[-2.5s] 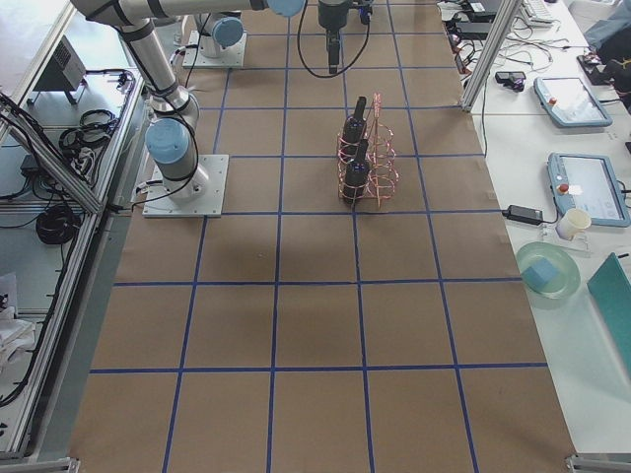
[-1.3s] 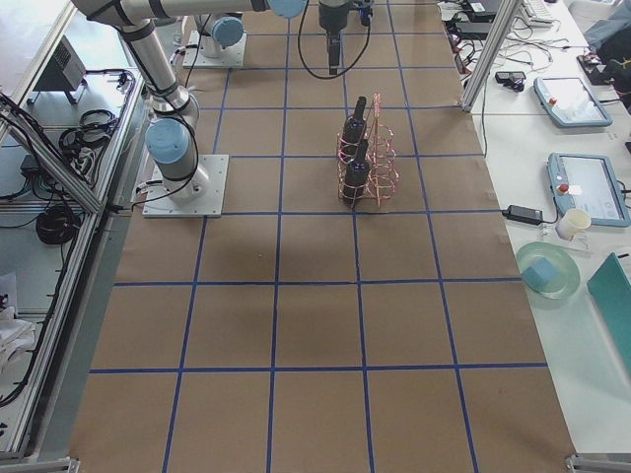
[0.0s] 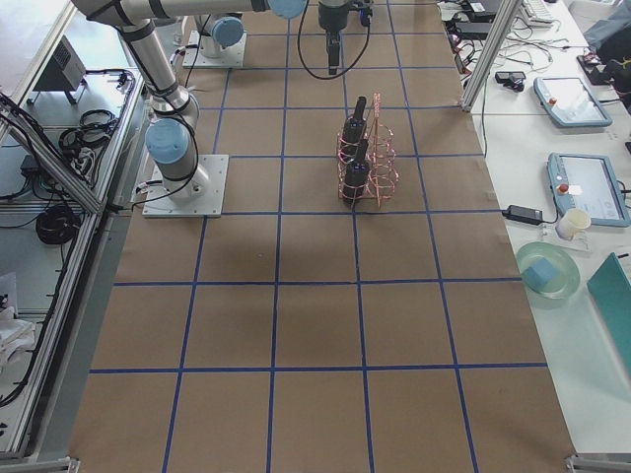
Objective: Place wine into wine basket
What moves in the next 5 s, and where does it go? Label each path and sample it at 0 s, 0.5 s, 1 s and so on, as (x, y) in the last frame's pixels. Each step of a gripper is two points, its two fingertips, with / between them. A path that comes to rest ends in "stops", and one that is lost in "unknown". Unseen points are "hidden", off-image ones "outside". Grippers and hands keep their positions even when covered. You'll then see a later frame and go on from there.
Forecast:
dark wine bottle: hidden hidden hidden (353, 21) (337, 43) (329, 46) (322, 49) (317, 51) stops
robot's left gripper: outside outside outside outside (341, 9)/(341, 13) (326, 17)/(325, 21) (323, 18)/(323, 23) (323, 21)/(323, 26) (325, 13)/(325, 24) outside/(332, 5) outside
robot's right gripper: (331, 55)/(332, 76) (331, 55)/(332, 76) (331, 56)/(332, 76) (332, 57)/(335, 77) (332, 58)/(335, 78) (331, 58)/(334, 78) (331, 58)/(334, 79) (331, 58)/(333, 78) (330, 58)/(333, 78) (329, 53)/(330, 74) (319, 33)/(318, 53)

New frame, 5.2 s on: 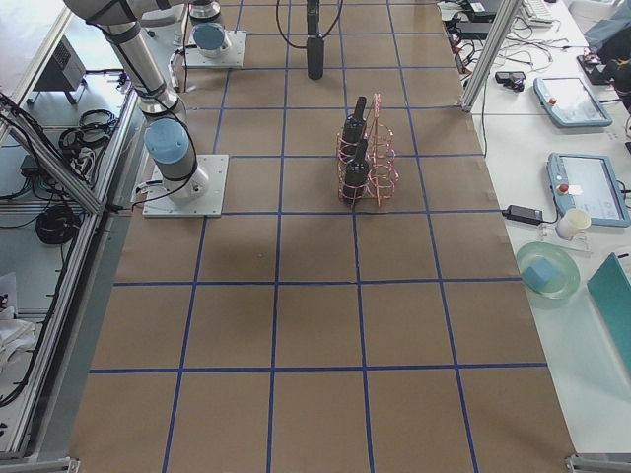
robot's right gripper: (315, 25)/(313, 44) (310, 2)/(307, 19) (307, 1)/(303, 17) (312, 7)/(307, 23) (315, 13)/(311, 29) (319, 17)/(315, 32) (320, 19)/(317, 33) stops

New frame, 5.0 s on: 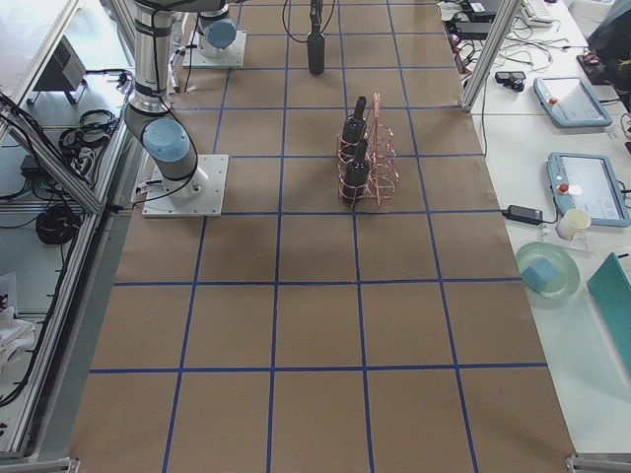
dark wine bottle: (317, 47) (317, 45) (316, 45) (315, 47) (319, 59) (324, 80) (331, 97) (344, 107) (356, 114) (361, 119) (360, 124)
robot's right gripper: (319, 23)/(318, 28) (321, 21)/(319, 27) (323, 16)/(321, 22) (322, 18)/(322, 24) (326, 29)/(326, 36) (329, 47)/(330, 54) (337, 69)/(339, 76) (351, 80)/(353, 88) (364, 86)/(366, 94) (369, 90)/(371, 98) (367, 94)/(369, 102)

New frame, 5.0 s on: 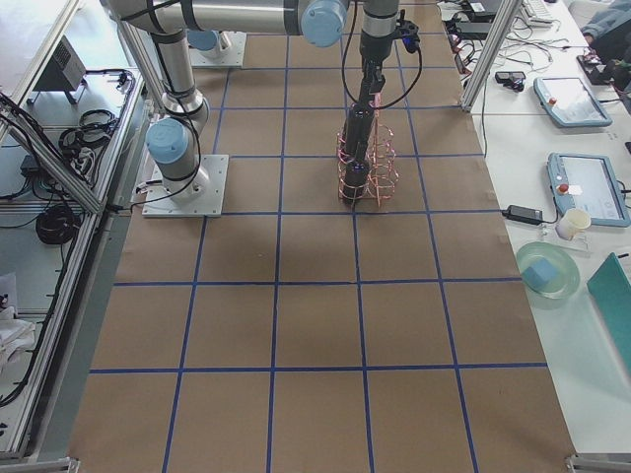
dark wine bottle: (360, 124) (359, 128) (359, 131) (358, 135) (358, 140) (358, 146) (356, 149) (355, 150) stops
robot's right gripper: (367, 94)/(369, 102) (366, 97)/(368, 105) (365, 100)/(367, 108) (365, 103)/(367, 111) (363, 110)/(365, 118) (363, 118)/(365, 126) (362, 120)/(365, 128) (362, 123)/(364, 130) (362, 118)/(365, 131) (364, 93)/(369, 115) (345, 52)/(346, 73)

